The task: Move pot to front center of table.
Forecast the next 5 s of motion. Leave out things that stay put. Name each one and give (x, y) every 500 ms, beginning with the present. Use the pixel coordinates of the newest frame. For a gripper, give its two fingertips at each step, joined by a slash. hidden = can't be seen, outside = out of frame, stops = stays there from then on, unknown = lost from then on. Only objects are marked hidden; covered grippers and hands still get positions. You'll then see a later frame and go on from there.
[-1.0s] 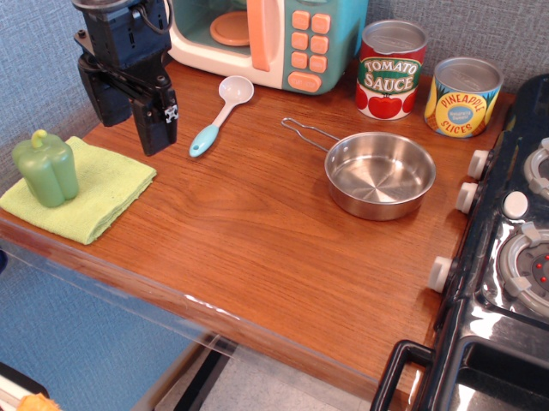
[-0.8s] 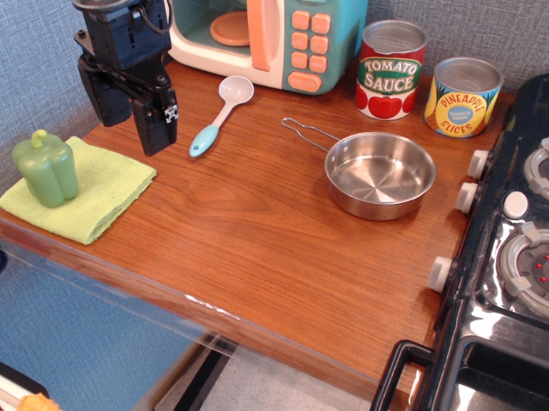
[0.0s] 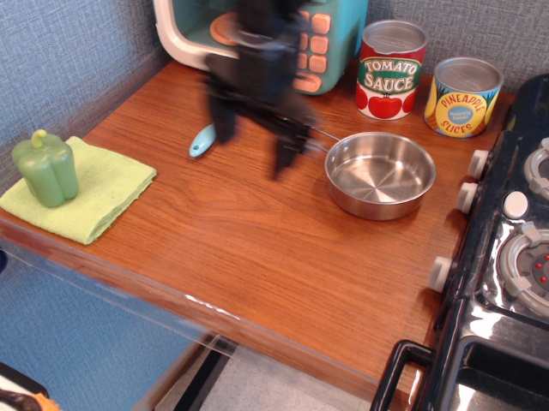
small steel pot: (377, 175) (377, 175) (377, 175) (374, 177) (364, 179) (366, 139) (311, 145) (253, 220) (244, 248) (245, 257) (253, 261)
black robot gripper: (225, 141)/(280, 176) (340, 159)/(398, 193) (376, 194)/(431, 226) (377, 207)/(415, 238) (388, 209)/(407, 223) (400, 170)/(411, 176) (349, 181)/(359, 188) (283, 261)/(292, 269) (271, 292)/(279, 300) (267, 288)/(281, 303) (261, 247)/(298, 301)

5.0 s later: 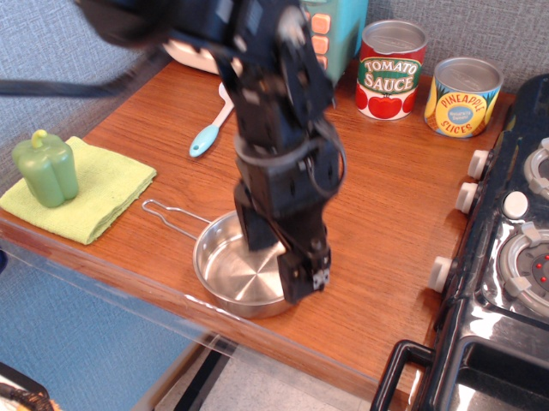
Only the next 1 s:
black robot gripper: (261, 247)/(298, 301) (233, 228)/(285, 274) (232, 228)/(288, 272)

